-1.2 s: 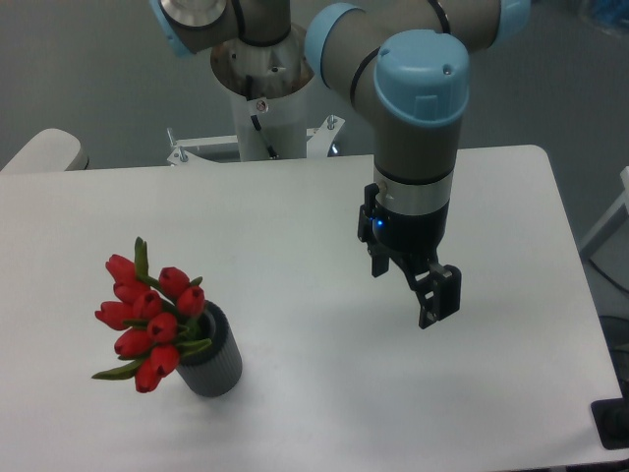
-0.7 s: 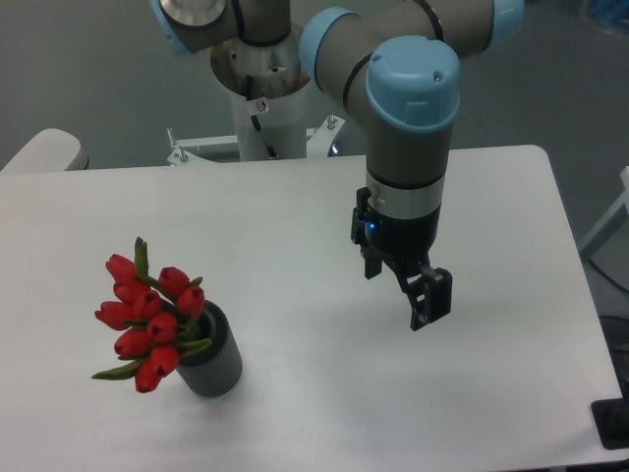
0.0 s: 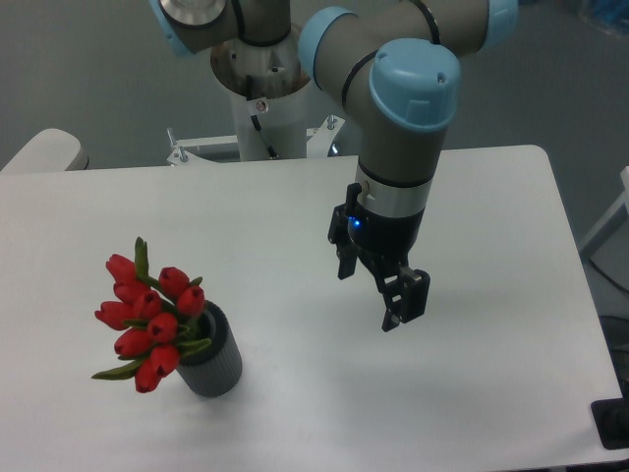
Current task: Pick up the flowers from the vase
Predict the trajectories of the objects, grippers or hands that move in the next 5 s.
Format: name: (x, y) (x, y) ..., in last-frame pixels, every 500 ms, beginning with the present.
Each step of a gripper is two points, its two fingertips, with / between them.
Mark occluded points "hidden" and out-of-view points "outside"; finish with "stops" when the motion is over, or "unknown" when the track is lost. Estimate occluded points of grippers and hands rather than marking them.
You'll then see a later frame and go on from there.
gripper: (389, 324)/(348, 276) (375, 316)/(335, 269) (367, 327)/(325, 280) (333, 340)/(293, 292) (270, 336)/(229, 286) (227, 322)/(190, 270) (207, 334)/(174, 282) (199, 342)/(168, 289) (188, 350)/(158, 297) (177, 343)/(166, 322) (186, 342)/(175, 323)

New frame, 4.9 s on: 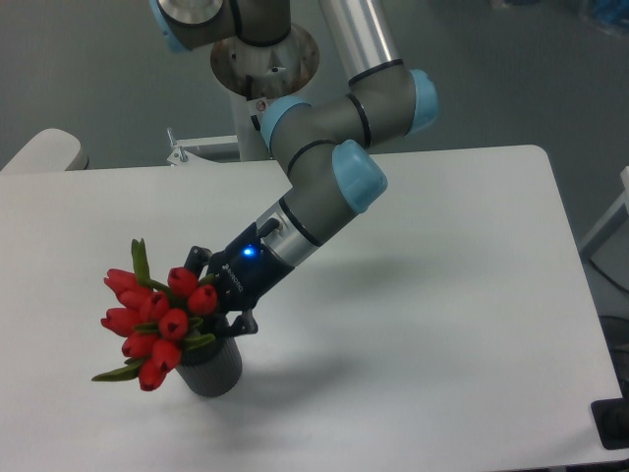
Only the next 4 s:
red tulip bouquet: (163, 319) (156, 293) (147, 264) (162, 227) (216, 222) (321, 258) (434, 285) (474, 298) (485, 301)
gripper: (184, 344)/(173, 325) (172, 321)/(158, 300) (158, 299)/(141, 278) (167, 274)/(146, 252) (216, 261)/(193, 240) (320, 298)/(294, 280) (450, 314)/(423, 300) (474, 325)/(447, 312) (488, 327)/(460, 316)

